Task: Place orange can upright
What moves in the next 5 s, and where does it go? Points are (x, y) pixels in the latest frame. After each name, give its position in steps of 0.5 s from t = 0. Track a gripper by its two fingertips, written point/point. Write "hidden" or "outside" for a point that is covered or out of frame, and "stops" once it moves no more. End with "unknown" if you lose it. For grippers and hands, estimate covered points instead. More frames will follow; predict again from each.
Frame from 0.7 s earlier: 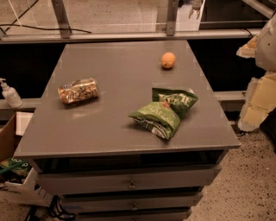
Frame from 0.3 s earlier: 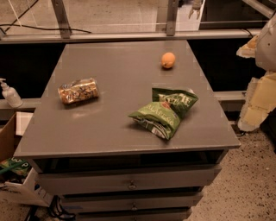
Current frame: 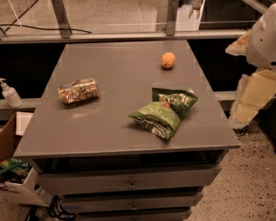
robot gripper: (236, 126)/(227, 50) (193, 123)/(179, 46) (162, 125)/(145, 46) (143, 126)/(125, 47) (135, 118)/(116, 46) (126, 110)/(107, 47) (116, 103)/(103, 50) (101, 103)/(92, 56) (88, 107)/(80, 62) (79, 110)/(72, 68) (76, 106)/(71, 75)

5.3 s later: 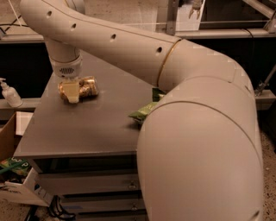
orange can: (78, 88) (73, 86) (69, 81) (66, 76) (68, 73) (71, 71) (75, 75) (78, 78) (79, 81) (80, 80) (84, 79)
robot gripper: (74, 102)/(71, 81) (68, 98)/(67, 78) (63, 92)/(63, 73) (60, 86)/(59, 66) (61, 81)/(61, 60) (63, 78)/(65, 58) (67, 80)/(71, 61) (70, 83)/(76, 64) (71, 86)/(77, 66) (72, 86)/(79, 66) (76, 85)/(85, 66)

